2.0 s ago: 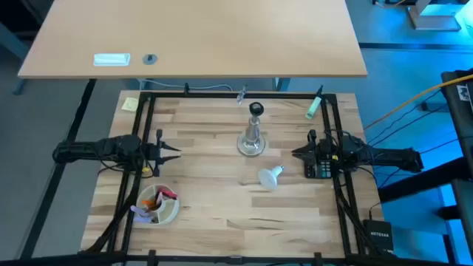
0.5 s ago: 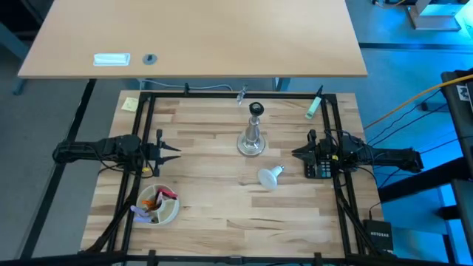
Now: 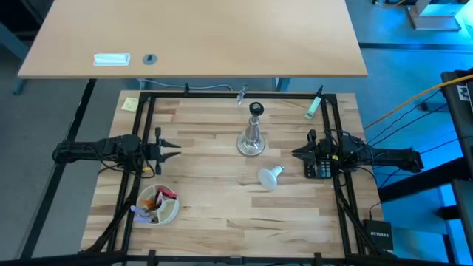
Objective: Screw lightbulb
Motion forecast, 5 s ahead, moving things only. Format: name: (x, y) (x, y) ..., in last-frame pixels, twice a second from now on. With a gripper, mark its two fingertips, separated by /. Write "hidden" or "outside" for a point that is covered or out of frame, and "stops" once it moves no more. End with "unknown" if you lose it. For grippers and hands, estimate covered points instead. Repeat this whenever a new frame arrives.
white lightbulb: (270, 177) (270, 177) (270, 177) (270, 177) (270, 177) (270, 177) (270, 177) (268, 174) (266, 171) (265, 168) (270, 147)
robot's left gripper: (181, 148)/(181, 152) (181, 146)/(181, 150) (178, 136)/(177, 141) (222, 144)/(222, 149) (228, 144)/(228, 148) (228, 153)/(228, 158) (228, 153)/(227, 158) (228, 149)/(228, 154) (228, 150)/(228, 154) (227, 148)/(227, 153) (224, 140)/(225, 145)
robot's right gripper: (292, 156)/(291, 153) (292, 154)/(292, 152) (302, 143)/(301, 141) (317, 124)/(317, 122) (291, 150)/(293, 141) (287, 173)/(284, 162) (278, 178)/(275, 168) (276, 176)/(273, 165) (273, 174)/(272, 165) (273, 173)/(272, 166) (277, 154)/(276, 146)

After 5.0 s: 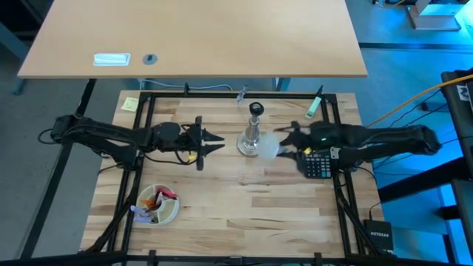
white lightbulb: (270, 147) (282, 131) (283, 130) (284, 129) (283, 128) (273, 131) (263, 129) (273, 126) (261, 123) stops
silver lamp base with black socket: (252, 133) (252, 133) (252, 133) (250, 135) (247, 146) (250, 151) stops
robot's left gripper: (224, 140)/(225, 145) (239, 119)/(242, 131) (257, 110)/(261, 123) (258, 115)/(259, 118) (255, 138)/(255, 142) (260, 148)/(261, 151) (260, 145)/(261, 148) (260, 144)/(261, 148) (260, 144)/(261, 147) stops
robot's right gripper: (277, 154)/(276, 146) (285, 140)/(286, 132) (287, 139)/(287, 130) (284, 140)/(284, 131) (282, 137)/(281, 128) (268, 141)/(266, 131) (255, 138)/(254, 128) (259, 135)/(257, 125) (252, 134)/(251, 125) stops

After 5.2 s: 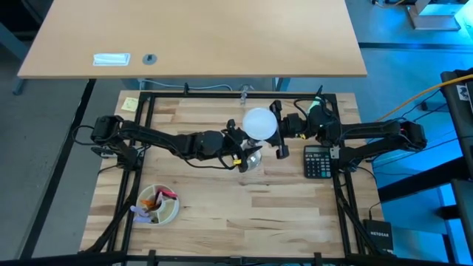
robot's left gripper: (258, 138)/(261, 149) (258, 136)/(259, 141) (258, 137)/(259, 141) (258, 135)/(259, 140) (248, 131)/(252, 144) (230, 111)/(234, 127) (256, 100)/(260, 117) (260, 103)/(264, 119) stops
robot's right gripper: (250, 135)/(249, 126) (250, 133)/(249, 124) (250, 133)/(249, 125) (250, 133)/(249, 125) (250, 133)/(249, 124) (250, 133)/(249, 125) (250, 133)/(249, 125) (249, 134)/(249, 124) (251, 136)/(250, 121) (264, 141)/(263, 127) (255, 149)/(256, 136)

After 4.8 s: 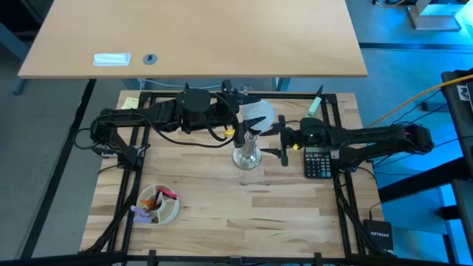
robot's left gripper: (260, 103)/(264, 119) (260, 103)/(264, 119) (260, 103)/(264, 119) (260, 103)/(264, 119) (259, 98)/(264, 116) (251, 91)/(257, 109) (221, 101)/(228, 117) (236, 119)/(244, 131) (247, 121)/(254, 133) (250, 114)/(257, 127) (253, 111)/(260, 124)
robot's right gripper: (259, 149)/(259, 135) (247, 151)/(247, 138) (247, 146)/(247, 138) stops

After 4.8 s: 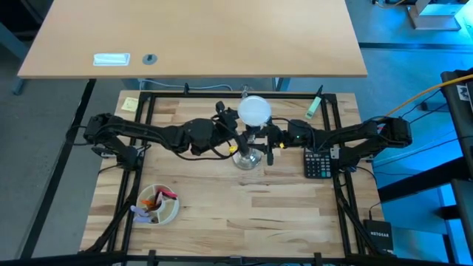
white lightbulb: (254, 112) (254, 112) (255, 112) (254, 117) (248, 133) (241, 151) (247, 152) (247, 141) (246, 125) (236, 103) (235, 102)
silver lamp base with black socket: (248, 147) (248, 147) (248, 147) (252, 154) (258, 164) (264, 173) (262, 176) (256, 171) (245, 152) (245, 132) (245, 132)
robot's left gripper: (252, 112)/(259, 124) (253, 113)/(259, 123) (255, 115)/(258, 122) (256, 122)/(259, 129) (260, 140)/(259, 149) (258, 155)/(254, 165) (260, 150)/(255, 163) (254, 143)/(249, 160) (237, 118)/(240, 135) (233, 113)/(240, 128) (232, 103)/(243, 117)
robot's right gripper: (247, 145)/(247, 138) (247, 145)/(247, 138) (247, 145)/(247, 138) (250, 150)/(249, 143) (259, 168)/(253, 162) (268, 180)/(261, 174) (262, 178)/(255, 172) (257, 173)/(251, 167) (244, 153)/(241, 145) (241, 131)/(242, 123) (241, 129)/(243, 121)

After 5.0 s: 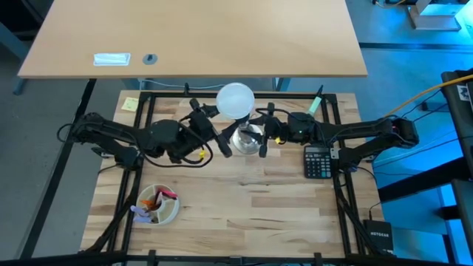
white lightbulb: (235, 102) (235, 101) (236, 101) (240, 117) (237, 142) (242, 151) (250, 140) (244, 134) (239, 120) (239, 101) (240, 92)
silver lamp base with black socket: (245, 132) (245, 131) (245, 131) (246, 145) (255, 161) (257, 171) (250, 166) (247, 156) (245, 147) (243, 138) (242, 133)
robot's left gripper: (232, 103)/(243, 117) (236, 95)/(247, 108) (242, 101)/(247, 109) (248, 116)/(251, 125) (254, 149)/(253, 159) (252, 155)/(247, 164) (255, 135)/(251, 152) (235, 127)/(235, 145) (226, 128)/(229, 144) (224, 123)/(232, 135) (229, 110)/(239, 122)
robot's right gripper: (241, 129)/(243, 121) (241, 127)/(243, 120) (241, 129)/(243, 121) (243, 149)/(242, 141) (258, 172)/(252, 165) (256, 175)/(250, 169) (251, 170)/(246, 163) (244, 156)/(241, 148) (243, 146)/(243, 139) (239, 138)/(241, 131) (240, 129)/(243, 123)

